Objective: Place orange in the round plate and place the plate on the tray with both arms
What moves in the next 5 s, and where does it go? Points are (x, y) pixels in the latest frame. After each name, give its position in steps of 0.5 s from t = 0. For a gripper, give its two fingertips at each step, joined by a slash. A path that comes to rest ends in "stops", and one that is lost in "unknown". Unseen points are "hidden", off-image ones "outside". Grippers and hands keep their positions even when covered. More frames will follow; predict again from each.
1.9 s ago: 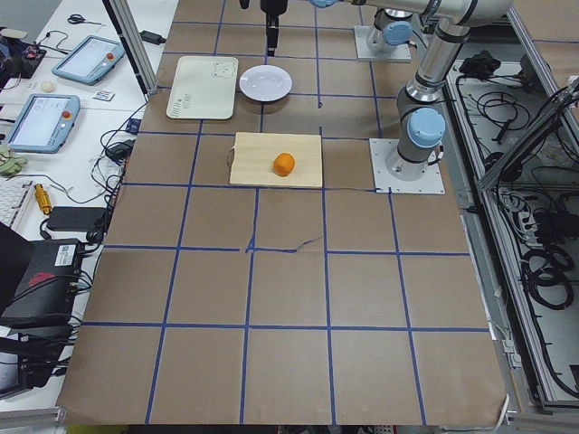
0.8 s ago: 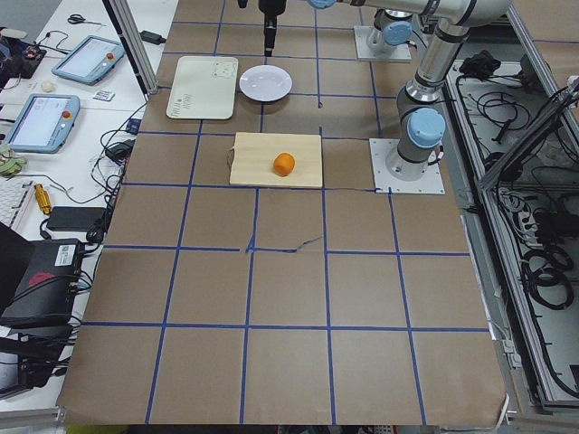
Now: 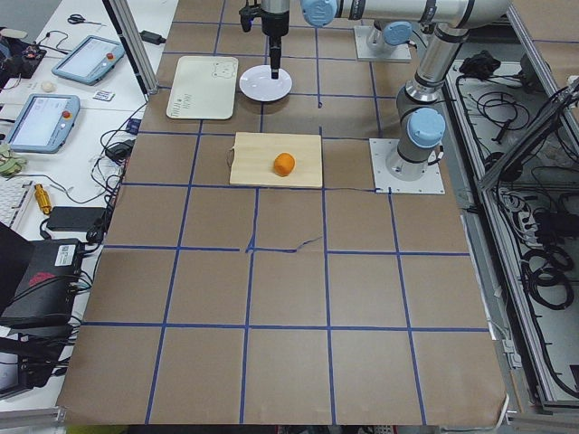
orange: (284, 164) (284, 164) (284, 164) (284, 164) (284, 163) (279, 156) (274, 149) (271, 128) (269, 96) (268, 86) (267, 81)
robot's left gripper: (277, 84)/(277, 69) (290, 125)/(289, 112) (282, 145)/(286, 132) (275, 162)/(282, 148) (282, 171)/(290, 157) (283, 170)/(289, 159) (274, 156)/(279, 144) (268, 128)/(269, 117) (272, 103)/(269, 91) (273, 90)/(269, 78) (272, 87)/(267, 76)

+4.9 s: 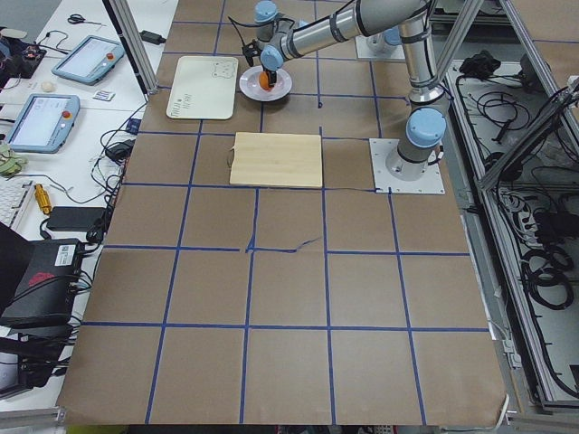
robot's left gripper: (272, 87)/(267, 75) (273, 89)/(267, 75) (271, 85)/(265, 70) (271, 75)/(266, 60) (278, 56)/(275, 39) (283, 37)/(282, 20) (273, 56)/(274, 38) (263, 75)/(265, 56) stops
robot's right gripper: outside outside outside (266, 7)/outside (270, 40)/(273, 33) (270, 63)/(275, 58) (271, 72)/(276, 67) (273, 77)/(277, 73) (274, 79)/(277, 76) (273, 77)/(274, 76) (267, 73)/(268, 73)

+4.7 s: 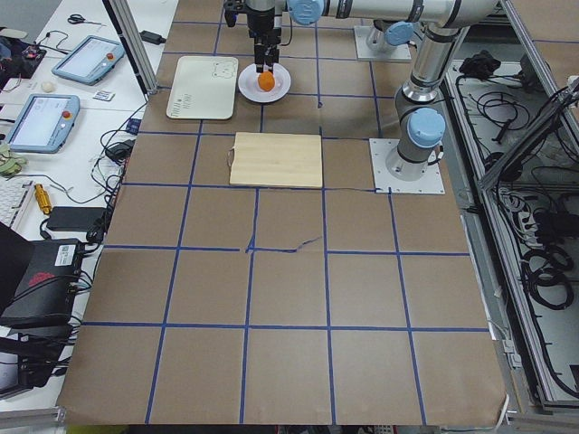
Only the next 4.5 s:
orange: (266, 81) (254, 75) (242, 68) (228, 72) (213, 78) (199, 84) (203, 83) (206, 82) stops
round white plate: (264, 82) (252, 76) (240, 69) (227, 73) (213, 79) (200, 85) stops
robot's left gripper: (260, 73)/(262, 55) (260, 72)/(262, 54) (260, 72)/(262, 54) (260, 72)/(262, 54) (260, 71)/(262, 53) (261, 68)/(263, 51) (253, 57)/(256, 39) (252, 53)/(255, 35) (254, 55)/(258, 37) (260, 59)/(263, 41)
robot's right gripper: (272, 76)/(273, 75) (263, 71)/(264, 70) (253, 62)/(253, 62) (225, 62)/(226, 62) (207, 68)/(208, 68) (210, 69)/(215, 69) (210, 44)/(219, 42) (232, 8)/outside outside outside

